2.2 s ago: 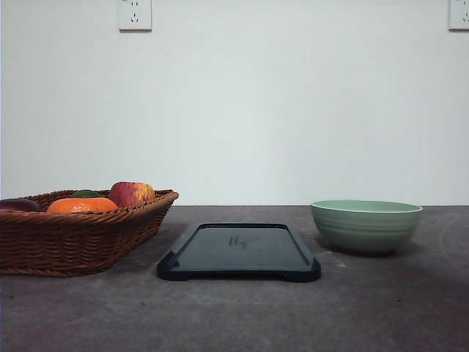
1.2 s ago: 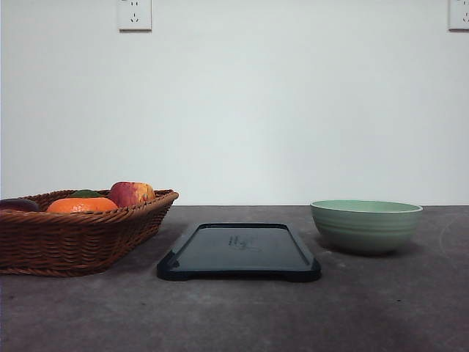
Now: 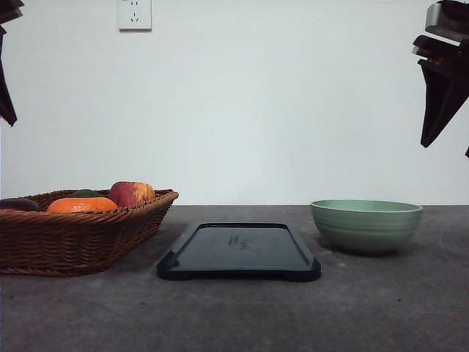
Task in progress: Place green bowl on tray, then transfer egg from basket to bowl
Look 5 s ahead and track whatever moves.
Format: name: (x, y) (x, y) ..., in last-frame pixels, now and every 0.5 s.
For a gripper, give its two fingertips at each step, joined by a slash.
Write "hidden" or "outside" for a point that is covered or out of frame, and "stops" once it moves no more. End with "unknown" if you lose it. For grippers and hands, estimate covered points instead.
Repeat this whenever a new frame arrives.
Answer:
green bowl: (366, 227) (366, 227) (366, 227) (366, 209) (322, 145) (261, 152) (235, 194) (233, 219) (237, 221) stops
robot's right gripper: (426, 149)/(460, 159) (413, 155)/(441, 162) (399, 207)/(420, 212) (414, 223)/(414, 223) (366, 134)/(366, 134) (286, 146)/(286, 146) (273, 206)/(273, 206) (266, 206)/(272, 207) (276, 187)/(291, 189) (288, 139)/(301, 142) (354, 155)/(369, 158)

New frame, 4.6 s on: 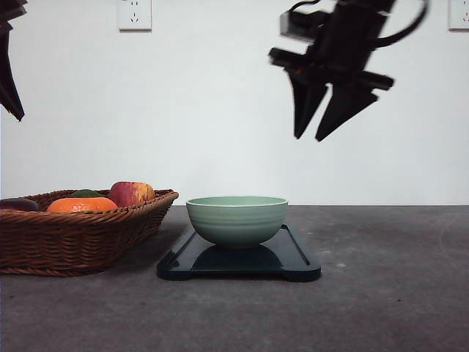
brown egg: hidden hidden hidden hidden hidden hidden hidden hidden (86, 180) (122, 164) (178, 142)
robot's left gripper: outside/(19, 121) outside/(20, 120) (39, 113)/(66, 102) (76, 167)/(106, 161) (78, 215)/(107, 211) (80, 222)/(109, 218) (82, 228)/(105, 226) (84, 229)/(100, 227) (84, 205)/(100, 203) (108, 166)/(123, 164) (179, 146)/(193, 142)
robot's right gripper: (291, 139)/(305, 142) (360, 155)/(375, 157) (378, 139)/(394, 142) (377, 137)/(393, 141) (377, 137)/(393, 141) (375, 133)/(391, 137) stops

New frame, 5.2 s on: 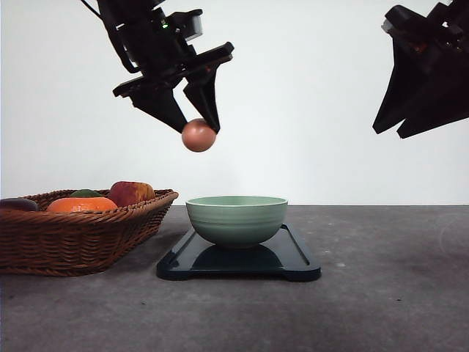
brown egg: (199, 135) (228, 176) (240, 202) hidden hidden hidden hidden hidden hidden hidden hidden
robot's left gripper: (202, 136)/(216, 133) (236, 174)/(250, 171) (242, 222)/(256, 221) (236, 220)/(259, 218) (216, 145)/(239, 139) (120, 179)/(146, 172) (12, 161)/(42, 151) (15, 159)/(15, 159) (14, 156)/(14, 156) outside outside
robot's right gripper: (373, 131)/(390, 136) (373, 131)/(390, 136) (375, 134)/(391, 138) (377, 136)/(393, 141) (377, 137)/(393, 141) (378, 138)/(394, 142) (364, 135)/(378, 140) (361, 136)/(362, 137) stops

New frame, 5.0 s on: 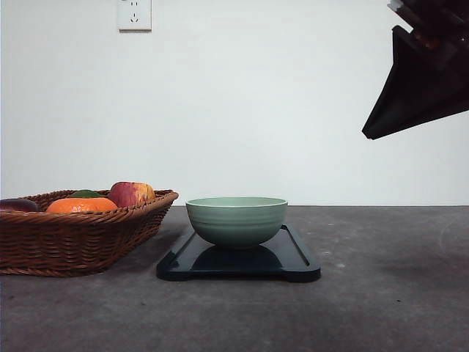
robot's right gripper: (360, 136)/(361, 136) (360, 136)/(361, 136) (399, 111)/(401, 111) outside outside outside stops

